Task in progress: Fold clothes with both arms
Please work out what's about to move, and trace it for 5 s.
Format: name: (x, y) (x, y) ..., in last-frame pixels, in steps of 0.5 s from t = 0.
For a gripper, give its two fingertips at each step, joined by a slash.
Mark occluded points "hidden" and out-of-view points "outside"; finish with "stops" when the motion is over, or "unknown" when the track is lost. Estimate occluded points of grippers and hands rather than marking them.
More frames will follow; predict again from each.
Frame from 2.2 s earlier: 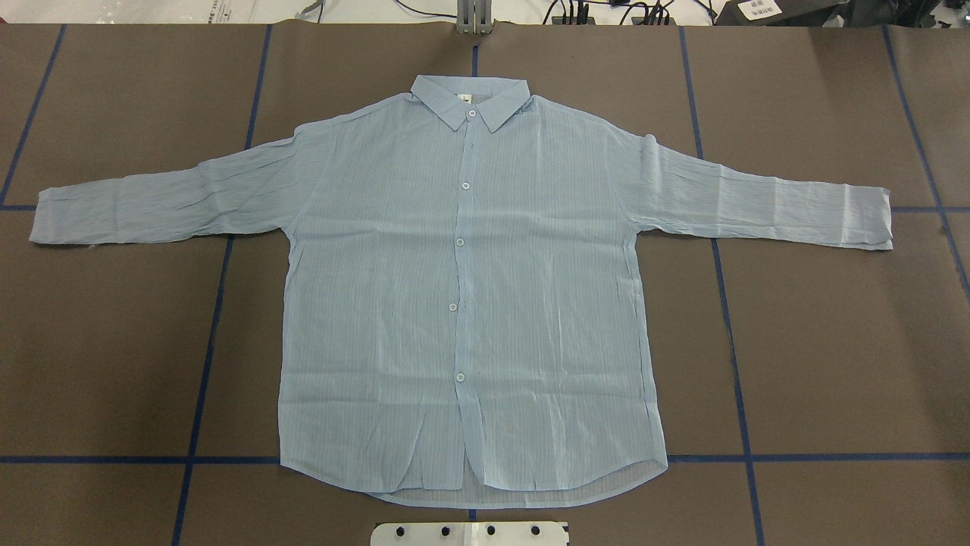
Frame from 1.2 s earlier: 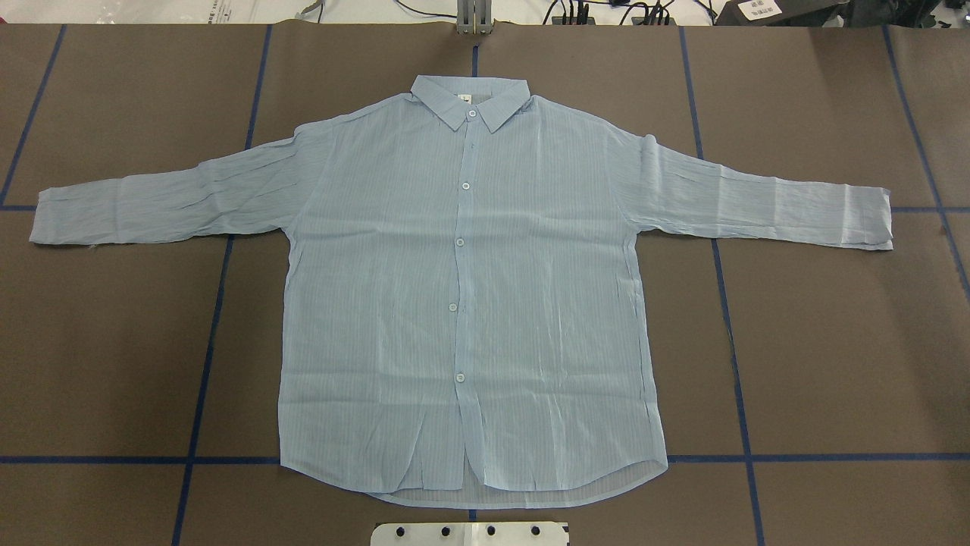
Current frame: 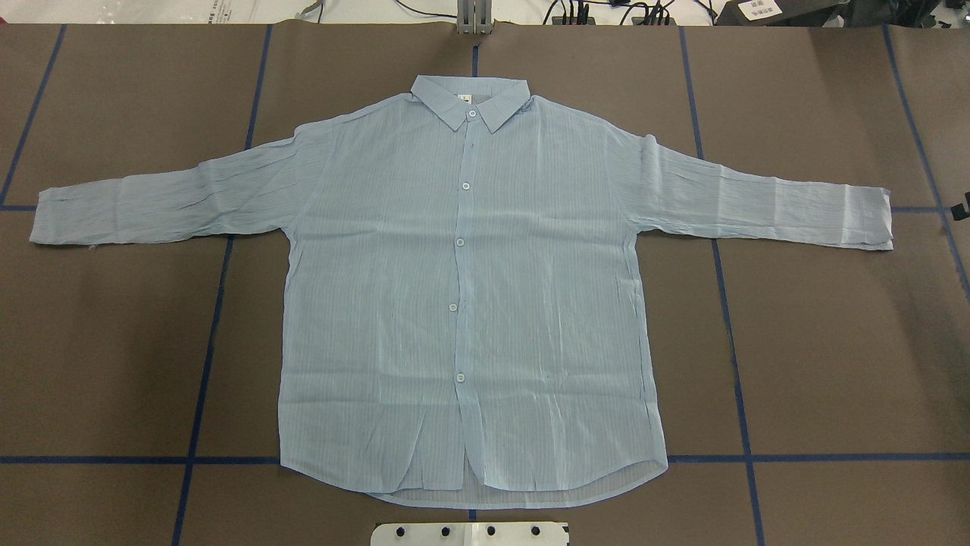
robot's right gripper: (959, 214)/outside (892, 211)/(939, 205) (868, 226)/(913, 219) (871, 232)/(912, 227) (874, 230)/(906, 226) (879, 229)/(896, 227) (874, 232)/(891, 230) (877, 227)/(880, 227) (868, 190)/(868, 190) (775, 107)/(775, 107) (615, 85)/(615, 85)

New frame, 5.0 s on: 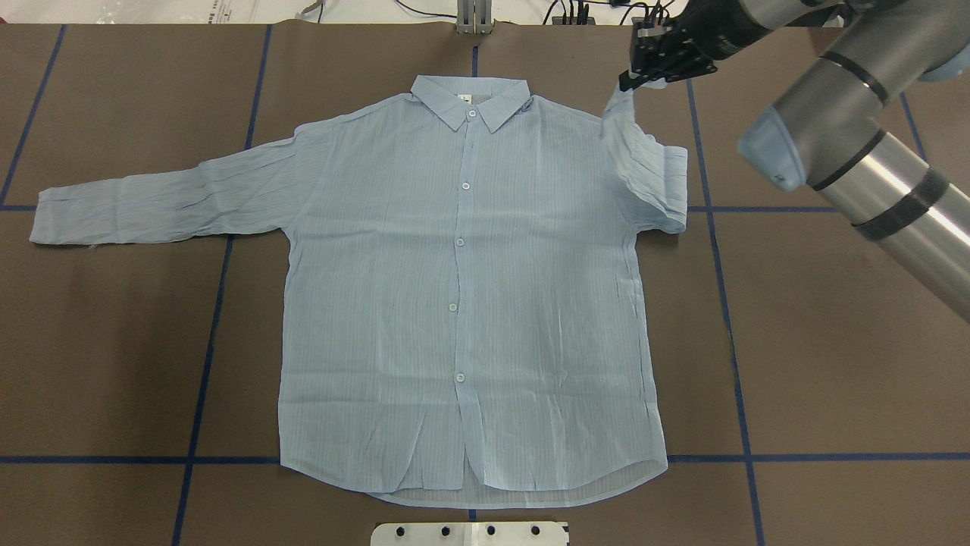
robot's left gripper: outside outside outside outside outside outside outside/(21, 194) outside/(28, 205) (15, 227)/(57, 224) (23, 231)/(61, 229) (23, 231)/(62, 229)
robot's right gripper: (626, 85)/(626, 85) (499, 99)/(500, 99) (437, 140)/(438, 140) (396, 156)/(399, 156) (339, 153)/(380, 149) (339, 162)/(399, 158) (406, 161)/(468, 159) (495, 161)/(557, 158) (516, 159)/(578, 156) stops

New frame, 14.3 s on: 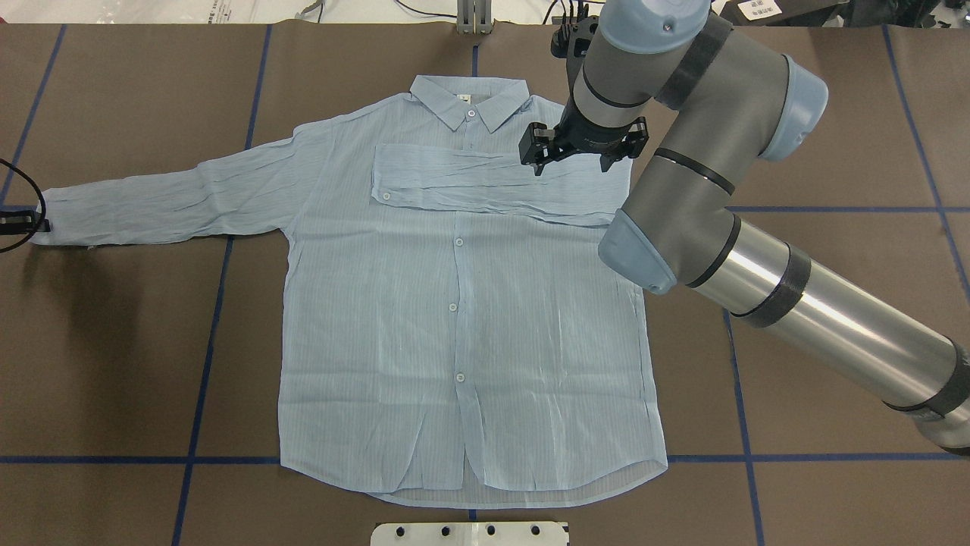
robot's left gripper: (25, 229)/(43, 227) (8, 230)/(52, 226) (8, 230)/(52, 226) (9, 231)/(53, 227) (8, 232)/(52, 229) (9, 233)/(53, 230) (12, 234)/(51, 231) (24, 233)/(45, 232) (37, 228)/(38, 228) (51, 206)/(52, 206) (112, 143)/(113, 143)
robot's right gripper: (539, 170)/(600, 166) (541, 171)/(601, 167) (541, 171)/(601, 167) (542, 172)/(603, 168) (546, 175)/(607, 170) (547, 175)/(607, 170) (548, 176)/(609, 171) (550, 177)/(611, 172) (553, 176)/(613, 170) (576, 174)/(636, 168) (657, 182)/(715, 173)

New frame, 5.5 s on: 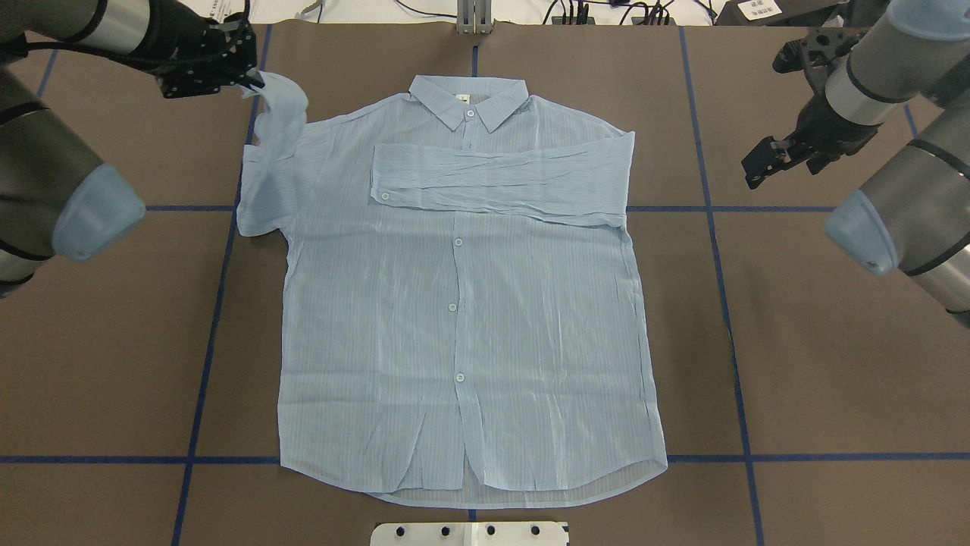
robot's left gripper: (257, 83)/(258, 82) (369, 93)/(369, 92) (438, 148)/(439, 147) (558, 234)/(562, 229) (542, 266)/(583, 232) (503, 259)/(549, 228) (405, 273)/(456, 252) (328, 296)/(382, 282) stops
robot's right gripper: (751, 184)/(807, 170) (781, 184)/(837, 169) (782, 185)/(838, 170) (778, 184)/(834, 168) (774, 181)/(830, 166) (746, 191)/(802, 182) (700, 264)/(757, 259) (639, 348)/(697, 346) (628, 405)/(686, 402) (635, 432)/(693, 428) (632, 448)/(684, 445)

